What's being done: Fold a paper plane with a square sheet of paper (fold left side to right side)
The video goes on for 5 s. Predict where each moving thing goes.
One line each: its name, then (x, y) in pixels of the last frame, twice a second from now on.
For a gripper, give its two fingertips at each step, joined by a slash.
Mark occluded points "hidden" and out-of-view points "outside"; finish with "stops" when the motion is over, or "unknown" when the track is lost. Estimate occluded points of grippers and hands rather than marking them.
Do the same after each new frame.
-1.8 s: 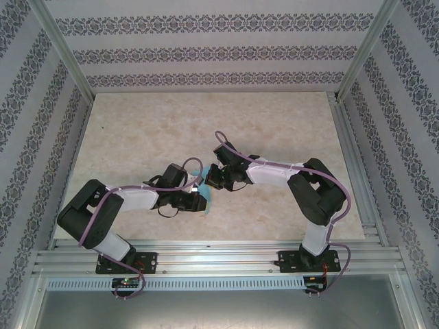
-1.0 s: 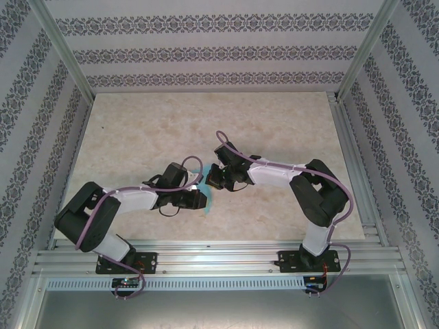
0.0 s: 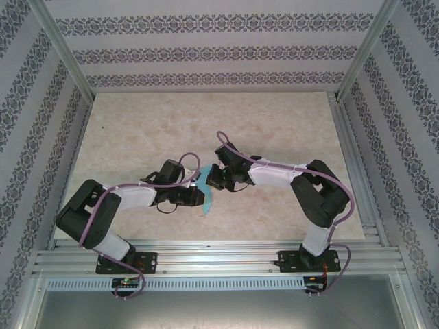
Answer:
robot's left gripper: (204, 201)/(206, 201) (206, 204)/(208, 204) (205, 198)/(208, 198) (199, 192)/(200, 192) (201, 195)/(202, 195) (201, 195)/(202, 195) (201, 195)/(202, 195) (201, 195)/(202, 195) (193, 186)/(197, 185) (194, 182)/(199, 179) (195, 180)/(202, 176)
robot's right gripper: (208, 185)/(208, 185) (208, 185)/(208, 185) (208, 185)/(208, 185) (208, 185)/(208, 185) (207, 186)/(207, 186) (204, 185)/(204, 185) (203, 185)/(203, 185) (201, 186)/(201, 186) (201, 187)/(201, 187) (201, 186)/(203, 187) (215, 178)/(224, 181)

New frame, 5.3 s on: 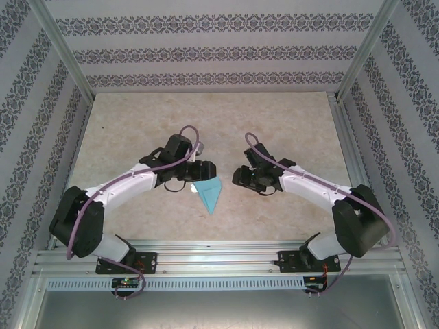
light blue folded paper: (207, 186) (207, 186) (207, 186) (207, 186) (215, 189) (222, 191) (225, 193) (228, 193) stops
robot's left gripper: (205, 176)/(215, 174) (202, 195)/(210, 194) (197, 197)/(202, 196) (197, 197)/(201, 196) (191, 190)/(199, 190) (218, 192)/(230, 199) (221, 193)/(234, 200) (226, 196)/(232, 199) (230, 199)/(231, 200) (223, 197)/(224, 197) (226, 198)/(226, 199)
robot's right gripper: (235, 181)/(245, 184) (235, 183)/(244, 187) (216, 173)/(224, 175) (207, 172)/(213, 174) (213, 172)/(213, 172) (224, 178)/(224, 178) (227, 181)/(227, 181) (229, 180)/(229, 180) (228, 181)/(229, 182) (237, 168)/(245, 172) (251, 179)/(258, 185)

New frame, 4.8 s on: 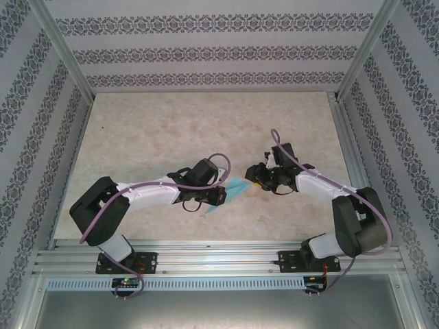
robot's left gripper: (224, 199)/(224, 199) (228, 198)/(228, 198) (229, 196)/(229, 196) (229, 193)/(229, 193) (229, 192)/(229, 192) (225, 190)/(226, 190) (226, 194)/(226, 194) (226, 195)/(227, 195) (228, 194)/(229, 194) (229, 194)/(230, 194) (224, 188)/(231, 188)
robot's right gripper: (245, 177)/(251, 182) (258, 187)/(261, 191) (242, 187)/(244, 188) (241, 182)/(241, 183) (238, 182)/(238, 182) (236, 181)/(236, 181) (236, 181)/(236, 181) (237, 180)/(238, 182) (239, 181)/(243, 184) (235, 189)/(239, 192) (235, 189)/(239, 192)

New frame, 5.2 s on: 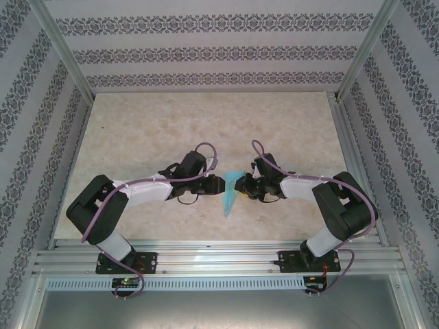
robot's left gripper: (220, 188)/(225, 188) (227, 196)/(233, 195) (228, 202)/(236, 202) (228, 205)/(235, 205) (230, 203)/(234, 203) (233, 202)/(233, 202) (226, 202)/(234, 203) (229, 203)/(236, 204) stops
robot's right gripper: (235, 189)/(239, 192) (235, 189)/(239, 192) (234, 189)/(239, 192) (234, 189)/(239, 192) (234, 189)/(239, 192) (234, 189)/(238, 192) (234, 189)/(238, 192) (234, 189)/(238, 192) (234, 189)/(238, 192) (238, 181)/(243, 184) (239, 187)/(241, 189)

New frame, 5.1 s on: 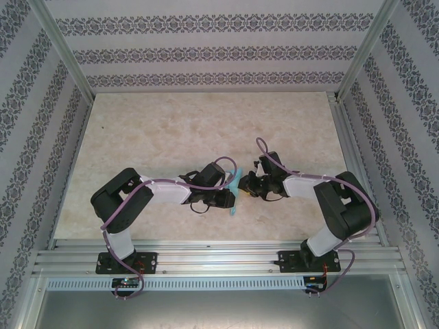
light blue folded paper: (234, 188) (233, 188) (231, 188) (224, 187) stops
robot's left gripper: (230, 204)/(233, 204) (230, 204)/(233, 204) (229, 203)/(234, 204) (220, 189)/(230, 189) (222, 196)/(231, 195) (225, 197)/(227, 196) (223, 197)/(224, 197) (223, 197)/(224, 197) (223, 197)/(224, 197) (216, 189)/(220, 188) (218, 189)/(223, 188)
robot's right gripper: (238, 188)/(240, 189) (235, 187)/(237, 189) (233, 186)/(236, 188) (232, 188)/(235, 190) (232, 188)/(235, 190) (233, 187)/(236, 189) (231, 187)/(233, 188) (226, 187)/(227, 188) stops

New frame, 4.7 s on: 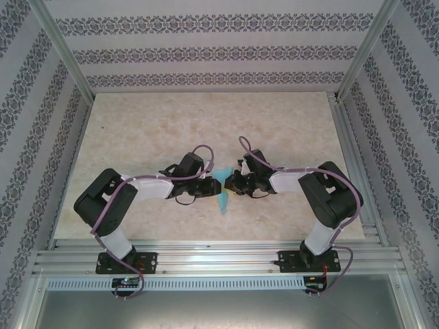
light blue folded paper: (222, 185) (222, 185) (222, 185) (222, 185) (221, 185) (219, 185) (219, 185) (219, 186) (218, 186) (214, 186) (209, 186)
robot's left gripper: (217, 192)/(221, 191) (216, 188)/(222, 186) (218, 189)/(222, 187) (220, 188)/(220, 188) (218, 188)/(218, 188) (217, 188)/(217, 188) (216, 188)/(216, 188) (216, 188)/(216, 188) (216, 188)/(216, 188) (210, 188)/(210, 188) (205, 187)/(205, 187)
robot's right gripper: (223, 188)/(225, 189) (223, 188)/(225, 189) (223, 188)/(225, 189) (223, 188)/(225, 189) (228, 183)/(230, 184) (223, 192)/(225, 194) (216, 201)/(218, 202) (215, 204)/(217, 205) (213, 204)/(215, 205) (211, 204)/(213, 205) (210, 204)/(212, 204)

